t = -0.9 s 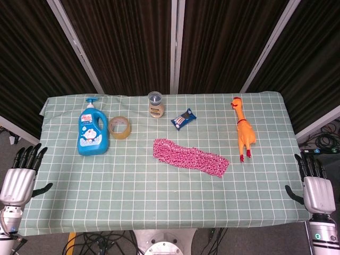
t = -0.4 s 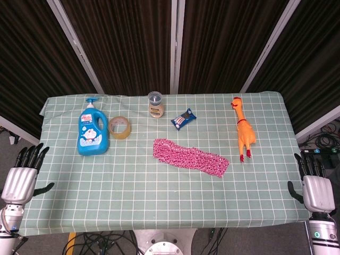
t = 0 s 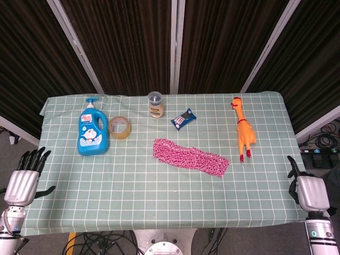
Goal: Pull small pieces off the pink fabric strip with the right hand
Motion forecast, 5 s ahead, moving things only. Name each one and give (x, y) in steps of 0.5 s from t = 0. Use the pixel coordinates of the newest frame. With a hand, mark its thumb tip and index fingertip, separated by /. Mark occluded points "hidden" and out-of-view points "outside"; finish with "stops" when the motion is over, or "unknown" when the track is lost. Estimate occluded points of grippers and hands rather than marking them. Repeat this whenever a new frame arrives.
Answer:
pink patterned rectangular piece: (220, 167) (220, 167) (220, 167) (222, 167) (225, 169) (224, 176) (221, 183) (221, 185) (219, 185) (212, 188) (204, 190)
left robot hand: (55, 187)/(50, 151) (54, 188)/(49, 152) (54, 187)/(50, 151) (56, 186)/(52, 151) (55, 188)/(52, 152) (54, 188)/(50, 153) (53, 189)/(48, 153) (52, 189)/(46, 153) (51, 189)/(46, 153) (51, 189)/(46, 154) (49, 189)/(42, 154)
right robot hand: (292, 183)/(288, 156) (265, 184)/(258, 161) (239, 180)/(231, 162) (226, 177)/(219, 161) (229, 180)/(222, 164) (229, 187)/(221, 171) (221, 195)/(211, 184) (228, 195)/(219, 182) (228, 196)/(220, 183) (220, 199)/(212, 186) (215, 195)/(205, 182)

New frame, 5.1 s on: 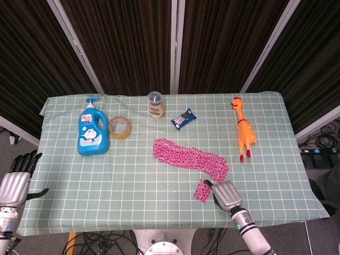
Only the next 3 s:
pink patterned rectangular piece: (220, 172) (220, 172) (222, 173) (228, 175) (238, 178) (246, 184) (246, 184)
left robot hand: (48, 189)/(42, 154) (50, 189)/(45, 154) (51, 189)/(45, 154) (52, 190)/(48, 154) (53, 190)/(49, 155) (53, 190)/(48, 155) (53, 188)/(47, 152)
right robot hand: (214, 195)/(205, 182) (227, 188)/(220, 172) (229, 186)/(221, 169) (235, 188)/(228, 172) (245, 193)/(238, 176) (254, 197)/(247, 180) (271, 173)/(270, 150)

